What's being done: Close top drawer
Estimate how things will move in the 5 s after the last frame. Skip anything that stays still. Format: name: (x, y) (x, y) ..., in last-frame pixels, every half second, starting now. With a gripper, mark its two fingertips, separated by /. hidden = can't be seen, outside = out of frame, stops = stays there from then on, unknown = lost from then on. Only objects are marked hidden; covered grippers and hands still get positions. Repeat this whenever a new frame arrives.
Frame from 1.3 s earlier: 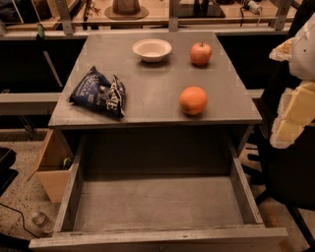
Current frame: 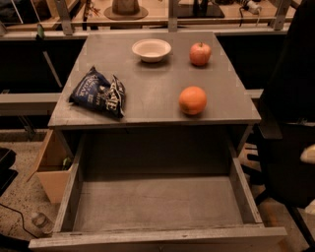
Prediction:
gray wooden top drawer: (158, 192) (158, 192) (158, 192) (158, 192) (158, 192) (158, 190) (158, 189) (158, 186) (157, 184) (157, 179) (157, 176)
white gripper with yellow fingers: (302, 157)/(306, 210) (296, 203)/(301, 231) (290, 248)/(295, 250) (282, 248)/(284, 250) (261, 250)/(262, 250) (245, 247)/(246, 250) (228, 242)/(229, 249) (215, 236)/(215, 244) (210, 232)/(209, 239) (205, 222)/(205, 229) (203, 215)/(202, 220)

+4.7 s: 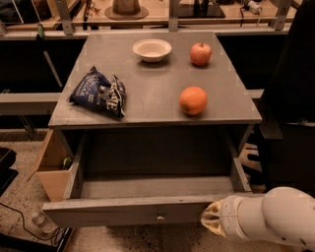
gray wooden top drawer: (157, 176) (157, 175) (157, 170) (156, 164) (156, 159) (156, 154) (155, 151) stops
white gripper with yellow fingers: (203, 215)/(202, 221) (202, 213)/(201, 219) (198, 202)/(197, 207) (195, 189)/(194, 194) (193, 179)/(192, 185) (191, 169)/(190, 175) (188, 164)/(188, 170) (190, 164)/(190, 169) (204, 162)/(204, 168) (233, 159)/(232, 164) (260, 146)/(259, 150)

